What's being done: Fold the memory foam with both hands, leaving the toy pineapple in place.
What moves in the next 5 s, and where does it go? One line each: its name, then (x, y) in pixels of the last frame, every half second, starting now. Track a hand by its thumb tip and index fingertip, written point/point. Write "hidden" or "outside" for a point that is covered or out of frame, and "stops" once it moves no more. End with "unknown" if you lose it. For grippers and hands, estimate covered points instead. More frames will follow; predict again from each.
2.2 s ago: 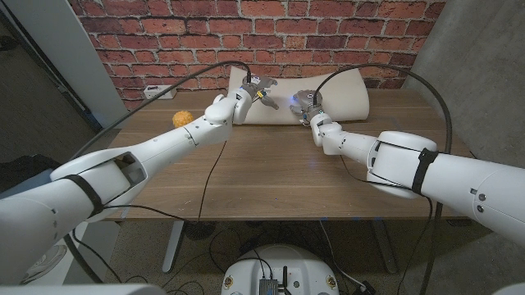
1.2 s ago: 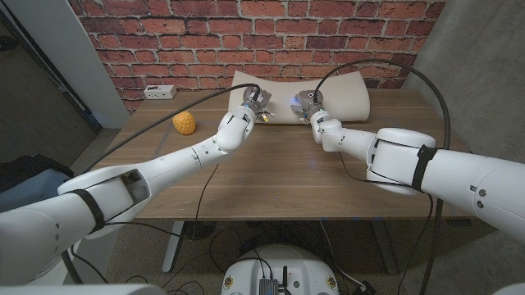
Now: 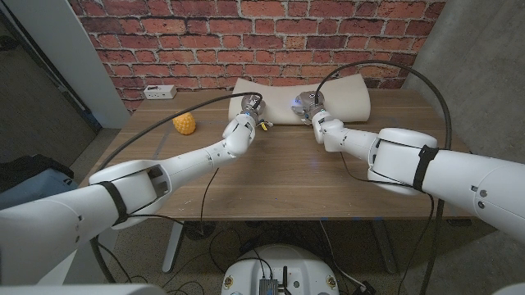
cream memory foam sheet: (301, 102) (301, 104) (301, 105) (306, 105) (312, 105) (319, 108) (324, 113) (326, 121) (326, 129) (326, 136) (327, 139)
left robot hand: (262, 117)/(265, 103) (262, 118)/(265, 104) (262, 119)/(264, 104) (263, 119)/(267, 105) (265, 119)/(271, 107) (266, 124)/(273, 112) (263, 132)/(270, 121) (261, 140)/(269, 130) (259, 146)/(266, 136) (256, 152)/(263, 141) (259, 155)/(264, 146)
right robot hand: (292, 108)/(298, 98) (292, 110)/(299, 99) (293, 111)/(299, 100) (300, 111)/(306, 100) (307, 111)/(312, 99) (299, 108)/(308, 99) (300, 108)/(311, 99) (306, 113)/(317, 105) (308, 118)/(319, 111) (310, 123)/(321, 116) (315, 126)/(325, 120)

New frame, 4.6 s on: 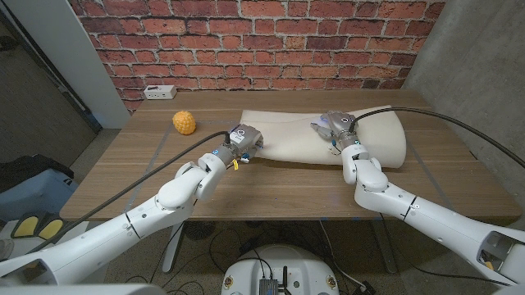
cream memory foam sheet: (326, 138) (327, 139) (324, 137) (321, 135) (317, 133) (314, 131) (311, 129) (315, 130) (316, 130) stops
left robot hand: (256, 153)/(262, 143) (260, 156)/(264, 147) (266, 149)/(269, 140) (273, 142)/(274, 133) (273, 138)/(273, 129) (264, 138)/(266, 126) (255, 137)/(261, 120) (256, 133)/(262, 112) (261, 132)/(262, 116) (266, 131)/(263, 120) (268, 131)/(264, 122)
right robot hand: (311, 125)/(322, 117) (316, 126)/(326, 120) (315, 123)/(325, 118) (314, 120)/(323, 116) (311, 116)/(321, 112) (311, 115)/(321, 109) (316, 115)/(326, 109) (321, 117)/(331, 112) (324, 118)/(333, 113) (326, 118)/(335, 114) (328, 119)/(339, 115)

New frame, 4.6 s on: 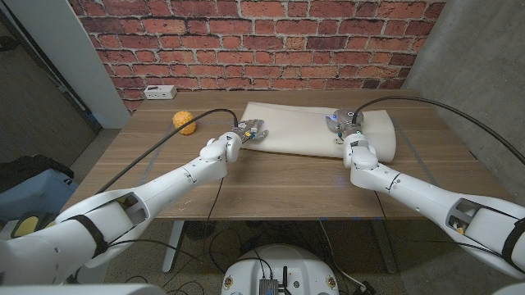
right robot hand: (326, 118)/(336, 114) (329, 120)/(339, 115) (331, 121)/(343, 116) (341, 122)/(353, 115) (351, 126)/(366, 119) (359, 131)/(376, 124) (368, 133)/(388, 126) (370, 133)/(393, 125) (363, 129)/(382, 118) (355, 125)/(371, 112) (344, 128)/(358, 117)

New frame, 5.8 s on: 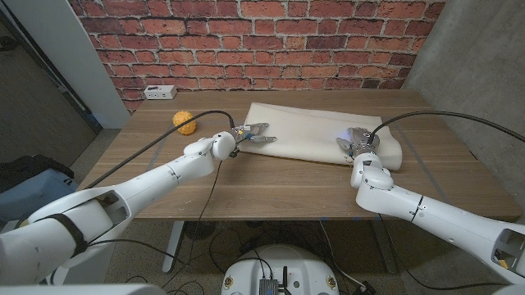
cream memory foam sheet: (322, 136) (324, 138) (322, 138) (322, 138) (322, 138) (322, 138) (321, 137) (324, 134) (326, 130) (330, 127) (336, 122)
left robot hand: (276, 138)/(268, 125) (279, 146)/(272, 128) (279, 153)/(277, 129) (276, 161)/(281, 132) (269, 160)/(280, 133) (266, 158)/(276, 136) (268, 150)/(275, 138) (277, 137)/(285, 123) (286, 125)/(295, 107) (296, 113)/(306, 94) (310, 107)/(321, 87)

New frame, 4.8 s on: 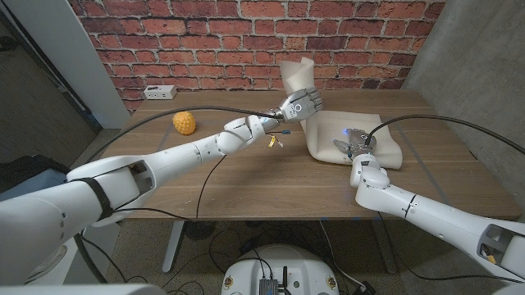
cream memory foam sheet: (335, 123) (339, 120) (342, 118) (344, 119) (346, 122) (348, 126) (350, 130) (351, 133) (352, 134) (353, 136) (354, 139)
left robot hand: (305, 108)/(316, 88) (319, 105)/(331, 85) (329, 103)/(341, 84) (335, 106)/(346, 87) (339, 112)/(353, 94) (342, 119)/(360, 102) (346, 125)/(366, 109) (348, 126)/(368, 112) (350, 127)/(370, 114) (352, 130)/(374, 118) (357, 135)/(377, 124)
right robot hand: (334, 141)/(347, 129) (333, 140)/(346, 129) (333, 140)/(345, 129) (333, 139)/(345, 129) (337, 141)/(348, 129) (342, 143)/(351, 130) (349, 144)/(356, 129) (361, 130)/(362, 117) (384, 118)/(397, 113) (397, 112)/(411, 104) (404, 101)/(418, 91)

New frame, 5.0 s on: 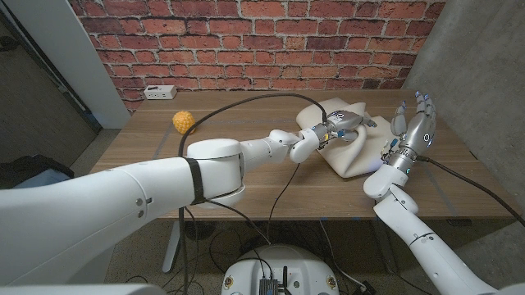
cream memory foam sheet: (354, 139) (355, 142) (356, 145) (357, 147) stops
left robot hand: (357, 134)/(377, 125) (361, 140)/(383, 121) (362, 145)/(382, 120) (364, 150)/(380, 119) (368, 152)/(375, 117) (367, 149)/(367, 115) (367, 152)/(366, 119) (367, 152)/(364, 119) (366, 152)/(366, 119) stops
right robot hand: (404, 102)/(418, 92) (403, 96)/(420, 84) (397, 93)/(415, 81) (392, 91)/(410, 79) (385, 90)/(404, 78) (374, 94)/(395, 75) (364, 115)/(386, 95) (362, 128)/(385, 105) (366, 138)/(384, 110) (375, 139)/(390, 109) (376, 140)/(388, 117)

